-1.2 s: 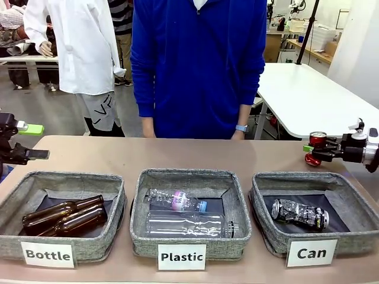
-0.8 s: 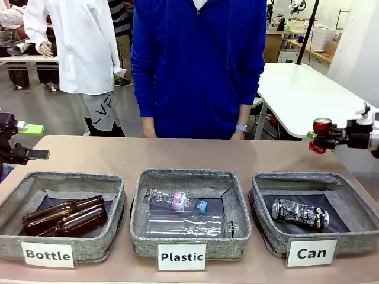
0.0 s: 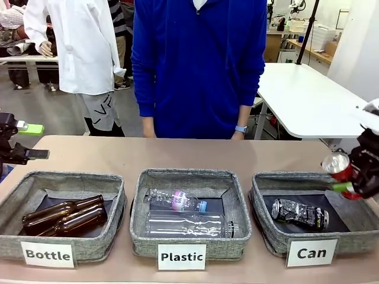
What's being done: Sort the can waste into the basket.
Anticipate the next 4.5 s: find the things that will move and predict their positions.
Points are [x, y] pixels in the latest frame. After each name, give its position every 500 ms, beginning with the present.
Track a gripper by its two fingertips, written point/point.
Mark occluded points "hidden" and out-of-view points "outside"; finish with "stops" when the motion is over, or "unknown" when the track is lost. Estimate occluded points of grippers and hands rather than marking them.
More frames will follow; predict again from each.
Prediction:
crushed red can: [344, 176] [336, 181] [330, 182] [320, 195] [303, 196] stops
robot's right gripper: [332, 200]/[332, 200] [324, 201]/[325, 202] [319, 193]/[327, 201] [317, 183]/[336, 201] [313, 169]/[331, 191] [292, 143]/[305, 146] [288, 139]/[295, 123] stops

